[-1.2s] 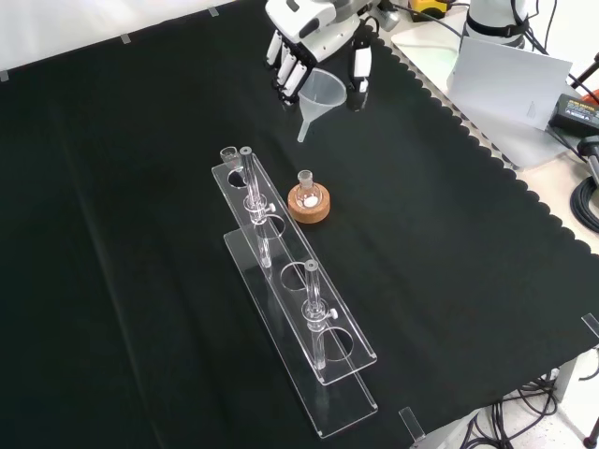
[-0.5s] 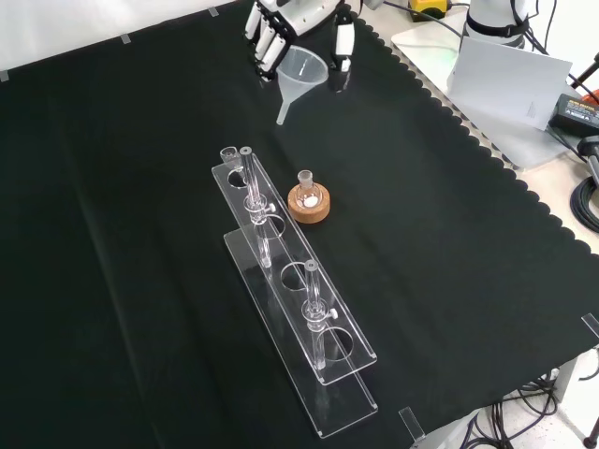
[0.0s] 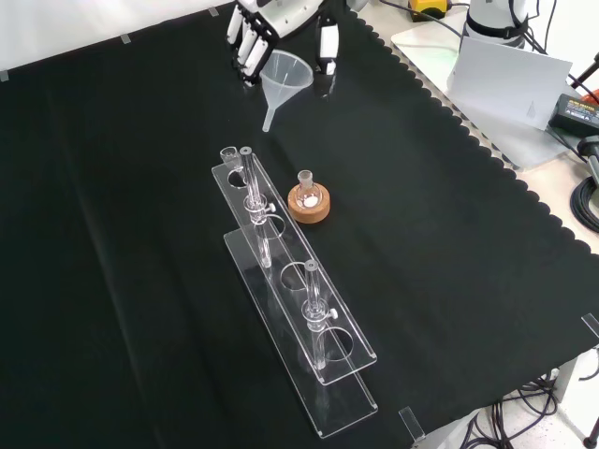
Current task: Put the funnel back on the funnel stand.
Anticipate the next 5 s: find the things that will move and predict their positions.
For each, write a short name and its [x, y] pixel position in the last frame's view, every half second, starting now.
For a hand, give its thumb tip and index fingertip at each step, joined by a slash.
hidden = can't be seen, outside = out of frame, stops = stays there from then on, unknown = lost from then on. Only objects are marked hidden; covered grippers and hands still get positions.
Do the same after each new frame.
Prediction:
translucent plastic funnel: [284, 82] [274, 105] [264, 114] [254, 123] [247, 133] [243, 144] [239, 151] [236, 157] [231, 157] [235, 167] [234, 167]
white five-fingered robot hand: [322, 94]/[250, 89] [314, 114]/[240, 115] [303, 122]/[230, 126] [293, 130]/[221, 136] [285, 141]/[216, 149] [281, 151]/[212, 162] [277, 155]/[208, 165] [273, 159]/[203, 168] [267, 156]/[194, 170] [272, 141]/[198, 152] [286, 115]/[207, 119]

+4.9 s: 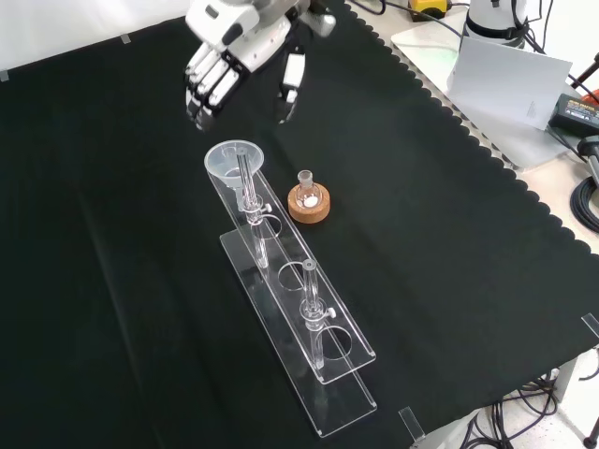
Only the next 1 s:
white five-fingered robot hand: [282, 122]/[203, 128] [303, 86]/[224, 84] [319, 58]/[241, 49]

